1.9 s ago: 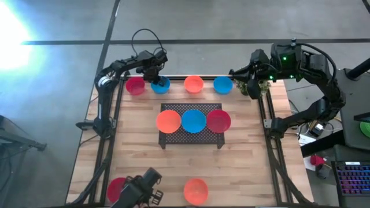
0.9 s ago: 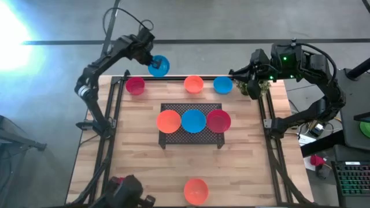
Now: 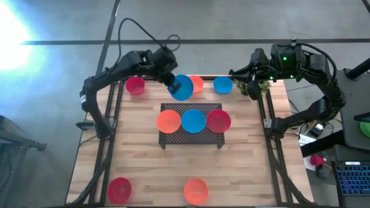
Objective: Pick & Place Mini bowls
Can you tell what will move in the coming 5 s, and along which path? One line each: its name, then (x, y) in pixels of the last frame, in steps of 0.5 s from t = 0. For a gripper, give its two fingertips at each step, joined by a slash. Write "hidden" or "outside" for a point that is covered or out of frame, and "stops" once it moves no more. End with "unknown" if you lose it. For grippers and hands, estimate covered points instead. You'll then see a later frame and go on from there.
blue mini bowl: (180, 87) (190, 105) (191, 113) (192, 118) stops
robot's left gripper: (174, 80)/(174, 80) (184, 96)/(184, 96) (187, 107)/(187, 107) (188, 108)/(188, 108) (187, 109)/(187, 109) (188, 110)/(188, 110) (186, 108)/(187, 111) (188, 109)/(189, 112) (189, 106)/(190, 109) (193, 109)/(193, 110) (193, 110)/(193, 110)

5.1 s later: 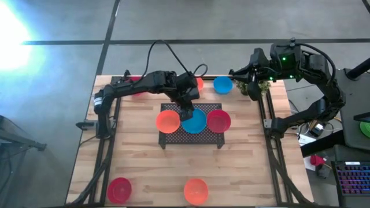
robot's left gripper: (193, 109)/(193, 109) (193, 106)/(193, 106) (195, 105)/(195, 105) (197, 108)/(197, 108) (197, 107)/(197, 107) (192, 93)/(192, 93) (172, 85)/(172, 85) (155, 88)/(155, 88) (145, 121)/(145, 121) (127, 156)/(127, 156) (118, 162)/(118, 162)
robot's right gripper: (233, 78)/(234, 75) (233, 77)/(233, 75) (233, 77)/(233, 75) (233, 77)/(233, 75) (233, 77)/(233, 75) (233, 78)/(234, 75) (235, 81)/(235, 78) (232, 82)/(233, 78) (227, 84)/(228, 79) stops

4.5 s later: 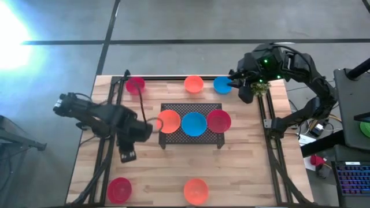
magenta mini bowl: (119, 191) (119, 191) (119, 191) (119, 191) (119, 191) (119, 192) (124, 188) (139, 177) (153, 167) (167, 135) (173, 99)
robot's left gripper: (127, 156)/(127, 156) (118, 162)/(118, 162) (123, 164)/(122, 166) (131, 177)/(130, 179) (124, 174)/(124, 177) (122, 180)/(122, 183) (123, 180)/(122, 182) (123, 186)/(123, 186) (148, 167)/(148, 167) (161, 127)/(161, 127) (159, 90)/(159, 90)
robot's right gripper: (227, 85)/(228, 79) (228, 84)/(229, 79) (228, 84)/(229, 79) (228, 84)/(229, 79) (228, 84)/(229, 80) (228, 84)/(229, 80) (228, 84)/(229, 80) (228, 83)/(229, 80) (228, 83)/(229, 81) (228, 83)/(229, 80) (219, 82)/(220, 76)

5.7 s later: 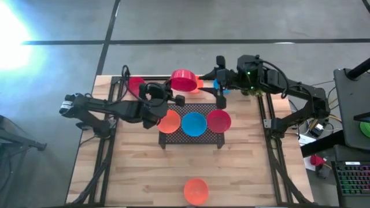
magenta mini bowl: (183, 80) (187, 79) (191, 78) (194, 78) (197, 78) (208, 81) (222, 97) (222, 113) (220, 119) stops
robot's left gripper: (171, 78)/(171, 78) (176, 77)/(176, 77) (180, 77)/(180, 77) (182, 78)/(182, 78) (182, 78)/(185, 80) (187, 82)/(192, 86) (188, 86)/(193, 89) (187, 88)/(192, 92) stops
robot's right gripper: (199, 88)/(199, 79) (198, 84)/(199, 76) (199, 78)/(201, 70) (202, 71)/(203, 67) (203, 68)/(203, 68) (213, 66)/(213, 66) (227, 88)/(227, 87) (223, 105)/(223, 105) (218, 108)/(218, 108) stops

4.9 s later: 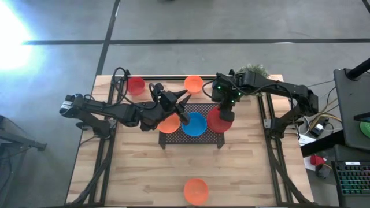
robot's left gripper: (188, 90)/(191, 94) (188, 90)/(191, 94) (188, 90)/(191, 94) (187, 91)/(191, 95) (187, 91)/(191, 95) (187, 92)/(190, 95) (186, 91)/(189, 95) (164, 82)/(168, 84) (148, 78)/(152, 79) (137, 79)/(141, 80) (137, 80)/(141, 81)
robot's right gripper: (218, 110)/(219, 110) (219, 111)/(219, 111) (218, 112)/(218, 112) (217, 112)/(218, 108) (216, 109)/(216, 107) (216, 109)/(216, 109) (216, 105)/(216, 105) (226, 89)/(226, 89) (230, 88)/(230, 88) stops

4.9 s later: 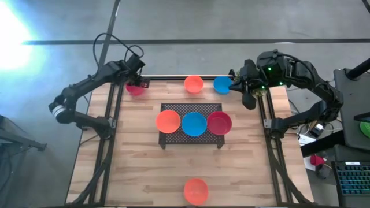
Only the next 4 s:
magenta mini bowl: (135, 86) (135, 86) (135, 86) (132, 85) (134, 70) (151, 73) (169, 78) (173, 76) (174, 77)
robot's left gripper: (135, 80)/(138, 81) (142, 83)/(145, 84) (141, 89)/(144, 89) (141, 89)/(141, 89) (142, 74)/(142, 74) (160, 81)/(160, 81) (171, 88)/(171, 88) (174, 86)/(174, 86) (175, 87)/(175, 87)
robot's right gripper: (229, 88)/(229, 88) (229, 86)/(229, 86) (229, 86)/(229, 86) (229, 86)/(229, 86) (226, 84)/(226, 84) (212, 79)/(212, 79) (202, 80)/(203, 79) (190, 76)/(192, 69) (182, 75)/(185, 68)

